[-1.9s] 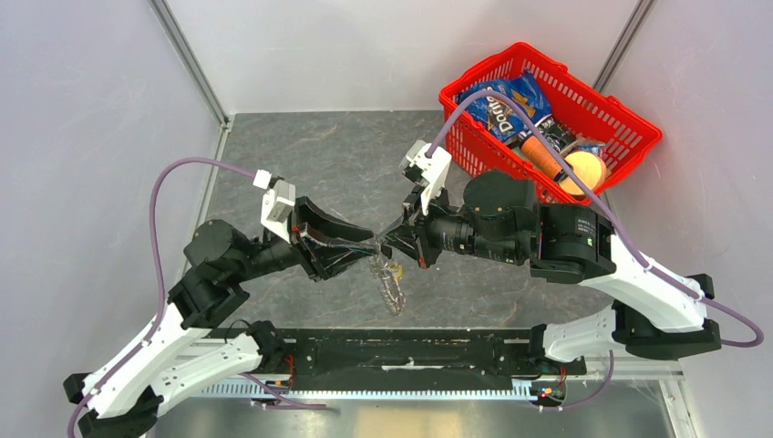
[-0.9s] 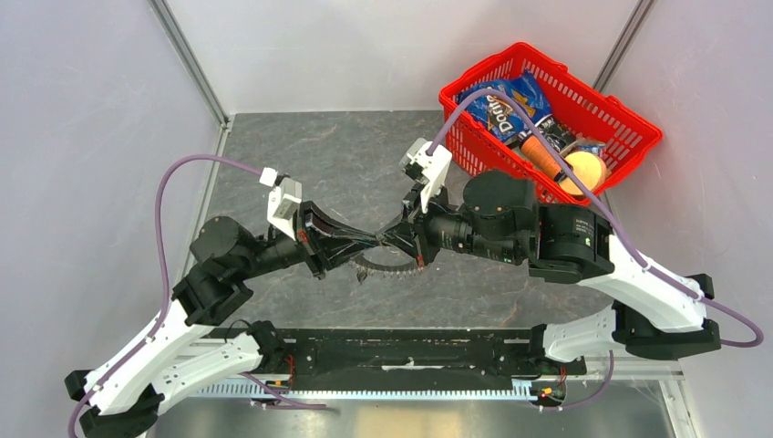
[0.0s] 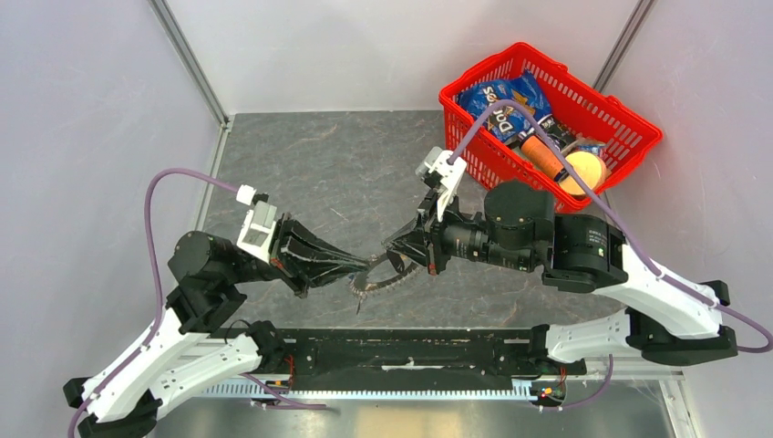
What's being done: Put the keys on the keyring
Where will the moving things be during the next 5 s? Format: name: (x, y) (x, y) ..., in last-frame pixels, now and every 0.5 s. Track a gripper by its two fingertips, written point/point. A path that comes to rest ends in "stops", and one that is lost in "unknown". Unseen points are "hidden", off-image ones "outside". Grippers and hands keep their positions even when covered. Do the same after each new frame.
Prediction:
large metal keyring with keys: (385, 269) (382, 273) (384, 264) (387, 254) (389, 246) (392, 246) (395, 246) (397, 246) (394, 242) (387, 244) (375, 250)
robot's left gripper: (369, 263)/(369, 263) (379, 259)/(377, 268) (377, 240)/(379, 249) (379, 238)/(381, 248) (379, 239)/(381, 248) (383, 235)/(386, 243) (378, 228)/(382, 235) (377, 226)/(381, 235) (381, 225)/(385, 237) (378, 221)/(384, 232) (371, 209)/(379, 220)
robot's right gripper: (386, 240)/(386, 240) (384, 240)/(384, 240) (388, 226)/(388, 226) (390, 214)/(390, 214) (389, 212)/(389, 212) (389, 210)/(389, 210) (386, 211)/(386, 211) (392, 213)/(392, 213) (387, 211)/(387, 211) (380, 210)/(380, 210) (376, 210)/(376, 210)

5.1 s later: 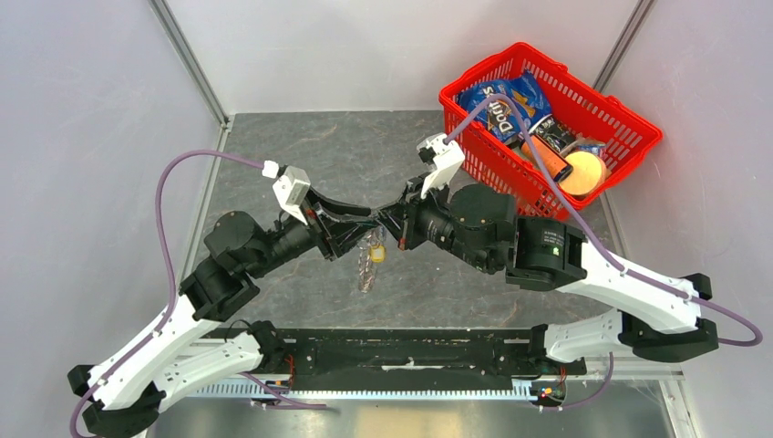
large metal keyring with keys: (371, 252) (371, 253) (381, 260) (382, 265) (376, 267) (369, 268) (366, 272) (366, 279) (365, 283) stops
robot's left gripper: (373, 210)/(379, 218) (380, 220)/(380, 220) (381, 233)/(381, 233) (382, 238)/(382, 238) (376, 239)/(376, 239) (375, 237)/(375, 237) (372, 245)/(372, 245) (371, 251)/(371, 251) (369, 254)/(369, 254) stops
robot's right gripper: (374, 210)/(374, 210) (376, 212)/(376, 212) (393, 224)/(393, 224) (395, 230)/(395, 230) (412, 232)/(412, 232) (408, 238)/(417, 229) (380, 254)/(389, 232) (371, 264)/(376, 249) (370, 263)/(373, 250) (368, 263)/(369, 252) (366, 264)/(368, 253)

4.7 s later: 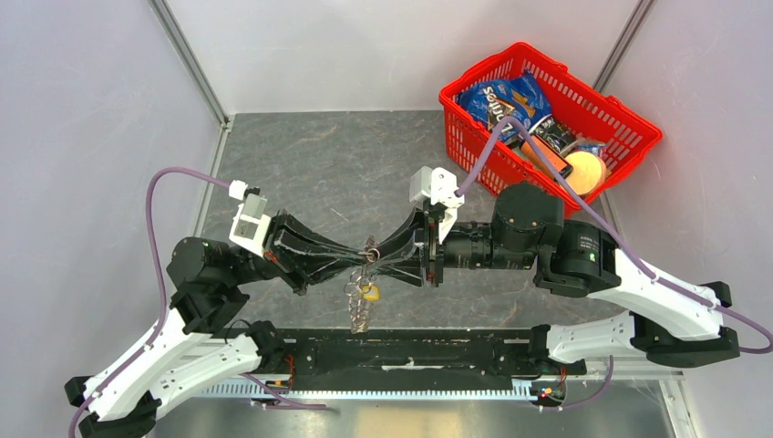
large metal keyring with keys: (364, 286) (361, 288) (362, 291) (361, 292) (360, 293) (359, 294) (359, 296) (372, 296) (374, 301) (370, 301) (368, 299)
robot's left gripper: (367, 256)/(367, 256) (366, 260)/(366, 260) (366, 264)/(366, 264) (365, 265)/(365, 265) (364, 266)/(364, 266) (365, 267)/(365, 267) (365, 268)/(364, 269) (352, 269)/(351, 274) (360, 259)/(357, 274) (373, 261)/(369, 277) (370, 267)/(368, 276)
robot's right gripper: (367, 263)/(368, 252) (366, 265)/(367, 253) (393, 269)/(397, 233) (364, 278)/(368, 240) (363, 271)/(364, 256) (364, 267)/(364, 267) (364, 269)/(364, 269) (377, 273)/(377, 273) (385, 276)/(385, 276) (381, 274)/(381, 274) (377, 273)/(377, 273)

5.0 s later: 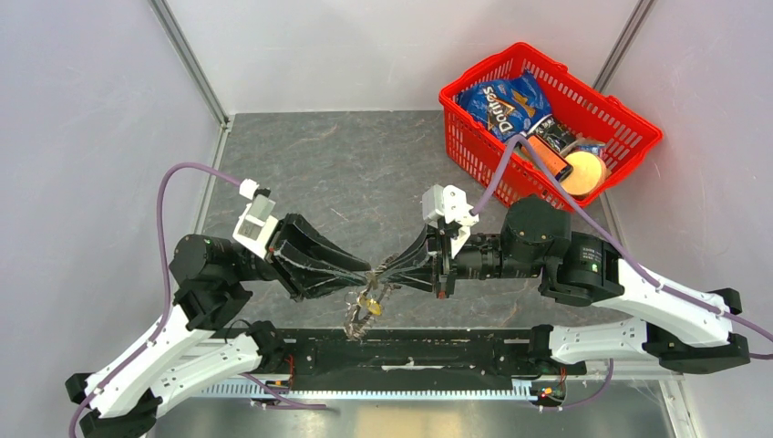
robot's right gripper: (377, 273)/(377, 273) (377, 274)/(377, 274) (378, 272)/(378, 272) (378, 272)/(378, 272) (391, 278)/(391, 262) (378, 281)/(378, 259) (371, 278)/(372, 261) (370, 272)/(370, 272) (372, 281)/(372, 281) (378, 281)/(378, 281) (372, 290)/(372, 290)

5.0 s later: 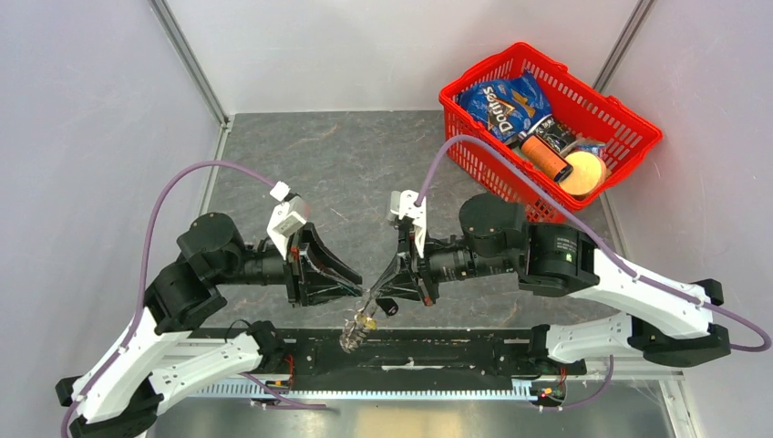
robot's left gripper: (364, 280)/(363, 289) (360, 290)/(359, 299) (359, 291)/(358, 299) (358, 290)/(357, 299) (358, 297)/(358, 297) (358, 297)/(358, 297) (359, 297)/(359, 297) (359, 295)/(359, 295) (359, 293)/(359, 293) (358, 291)/(358, 291) (353, 285)/(353, 285)

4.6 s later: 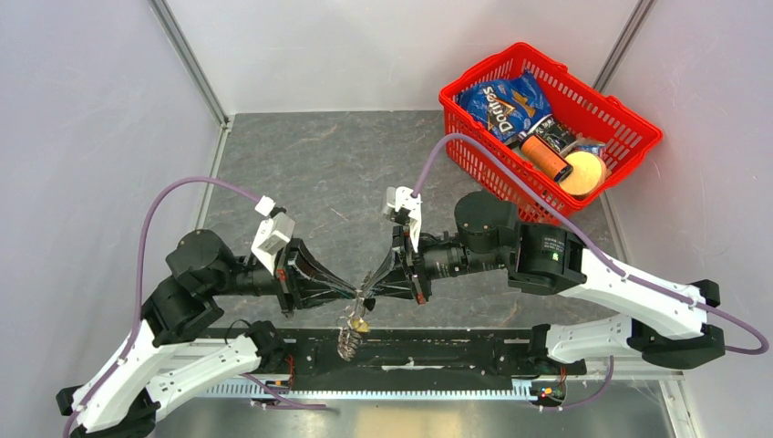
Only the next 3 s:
large metal keyring with keys: (356, 316) (359, 307) (362, 298) (374, 262) (368, 255) (377, 254) (390, 254)
robot's left gripper: (357, 291)/(357, 291) (352, 283)/(352, 283) (355, 278)/(355, 278) (368, 232)/(368, 232) (361, 225)/(361, 225) (380, 235)/(380, 235) (404, 213)/(417, 216)
robot's right gripper: (364, 291)/(364, 291) (370, 296)/(370, 296) (378, 286)/(381, 270) (396, 238)/(426, 217) (407, 252)/(442, 233) (417, 260)/(451, 243) (430, 259)/(466, 248)

